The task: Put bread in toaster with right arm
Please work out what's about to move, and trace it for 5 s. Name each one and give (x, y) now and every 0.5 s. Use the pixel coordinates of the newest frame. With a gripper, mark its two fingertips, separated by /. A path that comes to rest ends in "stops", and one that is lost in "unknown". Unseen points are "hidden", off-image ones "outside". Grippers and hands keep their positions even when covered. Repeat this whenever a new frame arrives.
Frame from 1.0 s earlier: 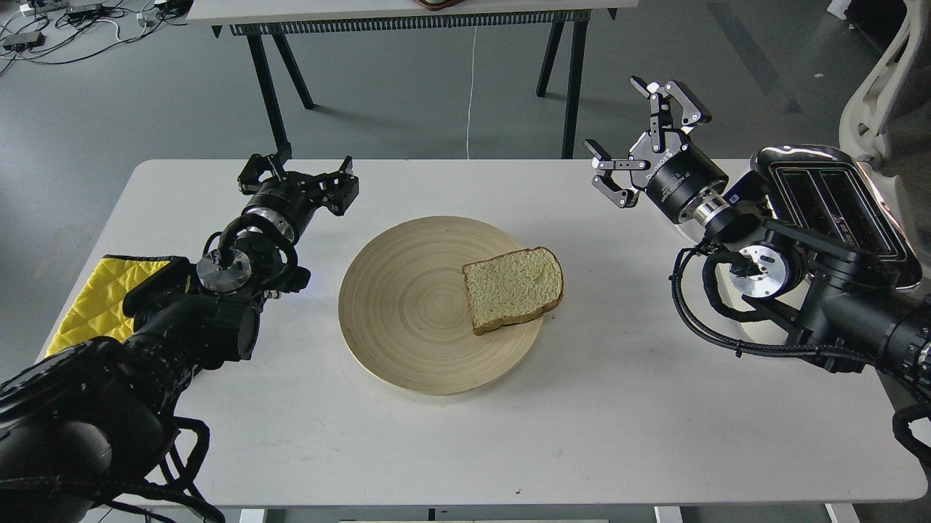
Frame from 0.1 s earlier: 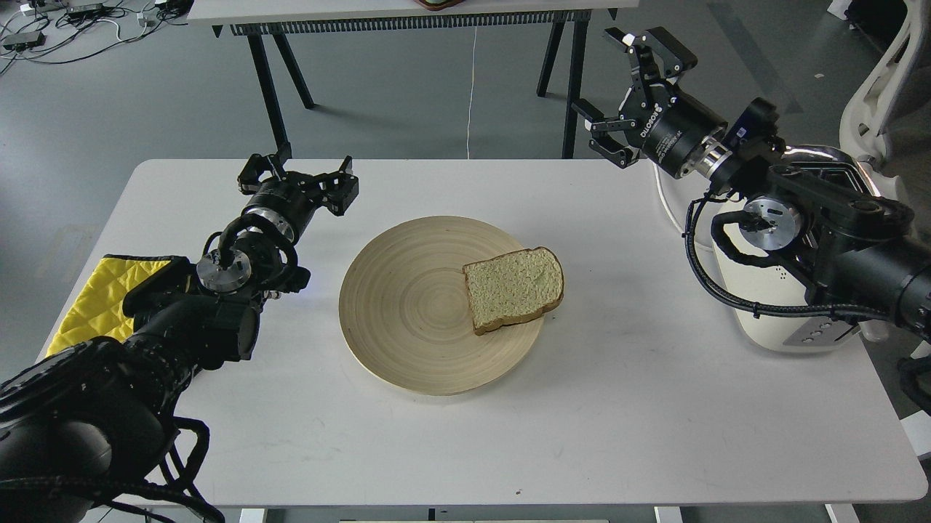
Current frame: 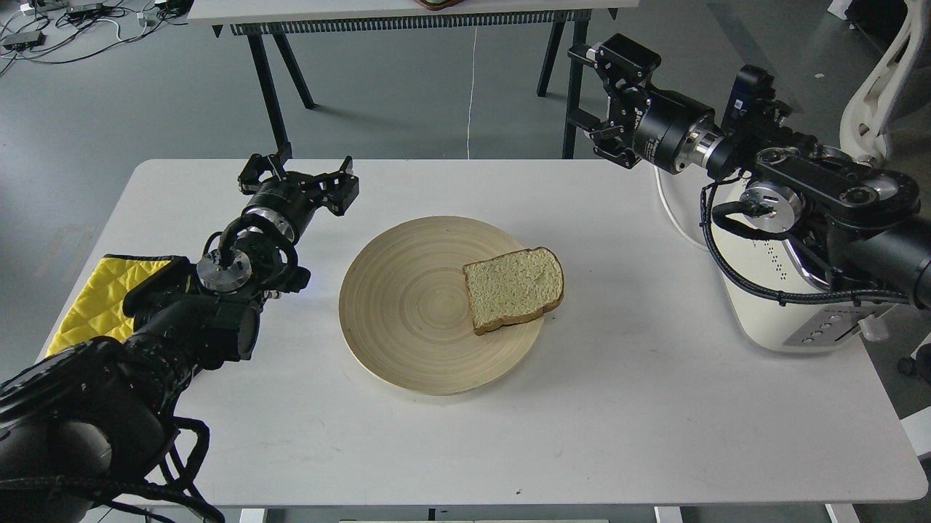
slice of bread: (512, 289) (512, 289) (512, 289) (508, 290) (504, 290) (503, 291) (499, 291) (498, 289) (498, 288) (507, 250) (566, 153)
robot's right gripper: (577, 53)/(569, 115) (580, 126)/(604, 164) (548, 207)/(572, 243) (538, 239)/(563, 272) (519, 259)/(539, 284) (531, 257)/(552, 281) (528, 264)/(542, 280) (536, 262)/(545, 273) (540, 266)/(543, 270) (546, 232)/(548, 235) (593, 145)/(595, 148)

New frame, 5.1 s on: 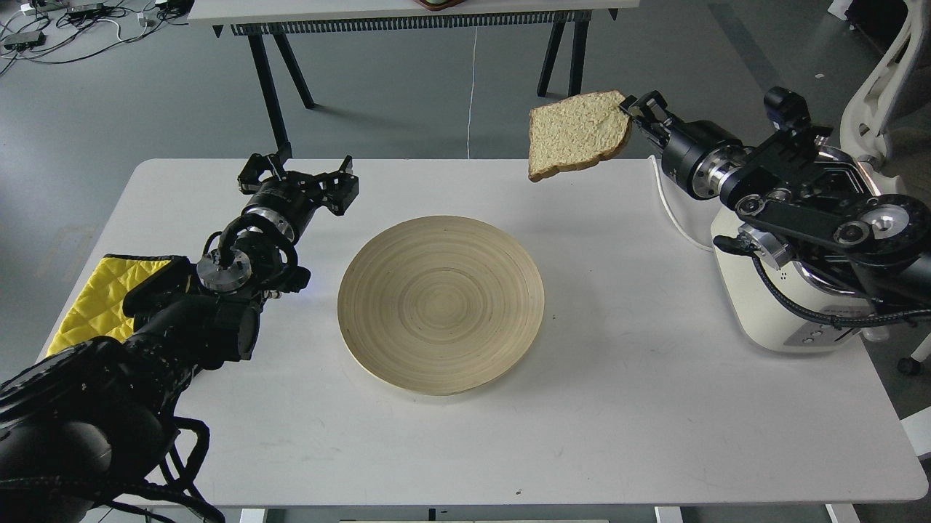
slice of bread: (577, 135) (770, 35) (830, 85) (842, 128) (852, 142) (858, 166) (853, 182) (841, 192) (822, 199) stops
robot's right gripper: (620, 116)/(622, 120) outside (909, 31)/(914, 33) (893, 99)/(898, 101) (916, 87)/(922, 90) (915, 121)/(921, 123) (900, 140)/(912, 145) (873, 136)/outside (672, 98)/(708, 136) (571, 51)/(567, 109) (599, 77)/(561, 136)

